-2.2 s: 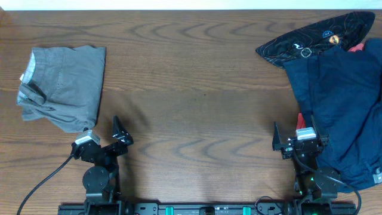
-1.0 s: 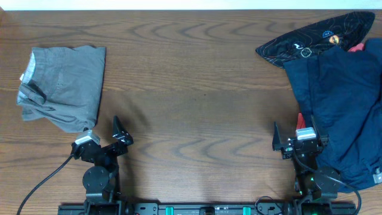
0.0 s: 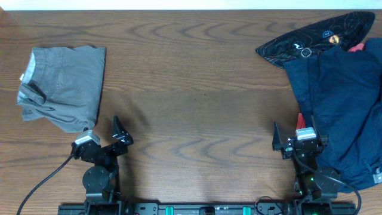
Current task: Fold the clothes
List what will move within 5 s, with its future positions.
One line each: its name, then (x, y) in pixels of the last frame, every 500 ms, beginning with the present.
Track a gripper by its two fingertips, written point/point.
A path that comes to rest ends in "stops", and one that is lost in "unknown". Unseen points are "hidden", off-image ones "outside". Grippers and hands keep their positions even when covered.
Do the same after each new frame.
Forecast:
navy blue shorts: (346, 113) (346, 113) (346, 113) (346, 113) (346, 113) (346, 113) (346, 113) (339, 112) (320, 107) (301, 102) (286, 96)
robot's left gripper: (87, 128)/(115, 117) (87, 128)/(115, 117) (87, 128)/(115, 117) (96, 130)/(124, 121) (92, 123)/(122, 112) (96, 123)/(125, 112) (96, 123)/(126, 113) (96, 123)/(126, 113) (96, 123)/(126, 113) (96, 124)/(126, 113) (103, 124)/(130, 110)
robot's right gripper: (275, 122)/(310, 116) (275, 122)/(310, 116) (274, 123)/(308, 116) (279, 122)/(314, 117) (288, 110)/(321, 108) (305, 105)/(327, 107) (313, 114)/(324, 116) (322, 113)/(322, 113) (331, 67)/(331, 67) (250, 56)/(250, 56) (240, 76)/(256, 72)

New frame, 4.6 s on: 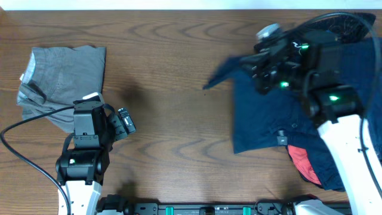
navy blue shorts: (297, 101) (283, 94) (283, 94) (283, 94) (277, 94) (247, 94) (206, 94) (206, 94) (206, 95) (183, 94) (183, 94)
robot's left gripper: (96, 124)/(126, 113) (111, 121)/(137, 109) (166, 126)/(190, 118) (217, 134)/(239, 129) (246, 142)/(246, 142) (157, 78)/(162, 77) (132, 120)/(156, 107) (172, 152)/(195, 139) (195, 159)/(195, 159) (133, 135)/(134, 133) (132, 166)/(151, 150)
robot's right gripper: (237, 65)/(239, 64) (255, 77)/(274, 76) (294, 87)/(326, 95) (309, 94)/(340, 107) (310, 94)/(341, 107) (315, 96)/(347, 110) (312, 95)/(342, 109) (311, 95)/(341, 109) (310, 95)/(341, 109) (295, 108)/(323, 122) (255, 140)/(280, 151)

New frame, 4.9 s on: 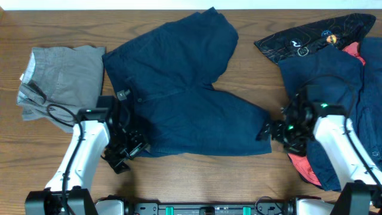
navy blue shorts: (183, 94) (183, 94) (182, 95) (178, 99) (190, 104) (204, 106) (192, 104) (177, 102) (174, 97) stops
robot's left gripper: (130, 167)/(149, 151) (130, 157)/(147, 144) (135, 154)/(143, 147) (137, 159)/(137, 159) (132, 141)/(133, 141) (128, 132)/(129, 131) (118, 102)/(119, 102) (113, 99)/(120, 93) (115, 102)/(127, 92) (130, 120)/(143, 113) (130, 128)/(143, 122)
robot's right gripper: (258, 138)/(283, 150) (248, 147)/(270, 160) (257, 141)/(266, 148) (264, 141)/(264, 141) (299, 101)/(299, 101) (300, 73)/(300, 73) (256, 45)/(256, 45) (229, 47)/(235, 47) (255, 79)/(275, 83) (237, 100)/(254, 101) (229, 100)/(241, 102)

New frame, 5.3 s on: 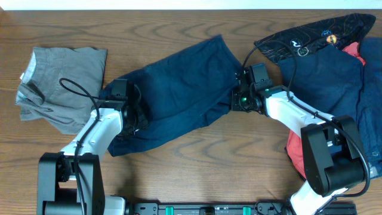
navy blue shorts: (174, 97) (173, 97) (174, 97) (174, 97) (176, 98) (186, 99) (197, 100) (197, 100) (198, 101) (203, 102) (208, 103)
robot's left gripper: (130, 130)/(143, 123) (130, 130)/(143, 124) (130, 130)/(143, 124) (130, 130)/(143, 124) (130, 130)/(143, 124) (130, 132)/(143, 125) (130, 132)/(143, 125) (130, 132)/(143, 125) (130, 132)/(143, 125) (135, 114)/(150, 106) (136, 86)/(151, 79)
robot's right gripper: (232, 102)/(232, 102) (232, 74)/(237, 73) (250, 101)/(262, 101) (239, 94)/(251, 95) (253, 95)/(253, 95) (271, 87)/(283, 92) (249, 70)/(263, 74) (243, 78)/(252, 81) (257, 77)/(257, 77) (271, 108)/(271, 108) (272, 109)/(272, 109)

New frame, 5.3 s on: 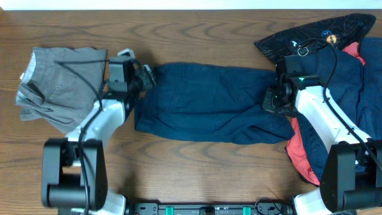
navy blue shorts: (211, 103) (211, 103) (209, 102) (208, 119) (206, 122) (205, 124) (205, 124) (204, 125) (200, 128) (193, 127) (194, 124)
robot's left gripper: (137, 75)/(153, 69) (152, 71)/(166, 68) (159, 71)/(159, 71) (143, 107)/(144, 106) (134, 120)/(139, 119) (116, 123)/(142, 113) (131, 143)/(155, 132) (147, 138)/(148, 137) (144, 123)/(145, 123) (154, 100)/(155, 100) (156, 101)/(156, 100)
robot's right gripper: (272, 109)/(272, 109) (272, 109)/(272, 109) (272, 106)/(273, 106) (279, 117)/(280, 118) (284, 122)/(289, 124) (281, 100)/(290, 102) (231, 106)/(238, 105) (216, 125)/(222, 123) (195, 137)/(201, 135) (164, 141)/(171, 137) (219, 112)/(231, 110)

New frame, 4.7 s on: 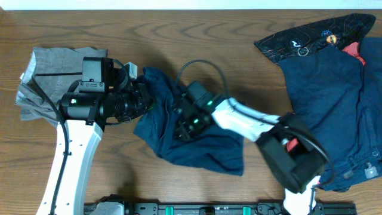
navy blue shorts: (190, 127) (196, 124) (203, 126) (208, 132) (215, 131) (215, 133) (207, 127) (203, 125) (203, 125) (189, 113) (128, 64)
robot's left gripper: (155, 100)/(156, 100) (156, 100)/(156, 100) (186, 106)/(187, 105) (223, 119)/(226, 119) (199, 102)/(206, 101) (185, 122)/(192, 122) (177, 142)/(181, 142) (157, 96)/(182, 95) (173, 107)/(193, 111) (178, 111)/(179, 111) (72, 61)/(73, 61)
robot's right gripper: (178, 135)/(187, 131) (232, 123)/(244, 121) (227, 140)/(237, 139) (232, 146)/(244, 145) (254, 95)/(269, 96) (222, 146)/(234, 144) (209, 116)/(220, 114) (216, 94)/(234, 90) (233, 93)/(257, 87) (237, 97)/(262, 92) (241, 97)/(266, 92)

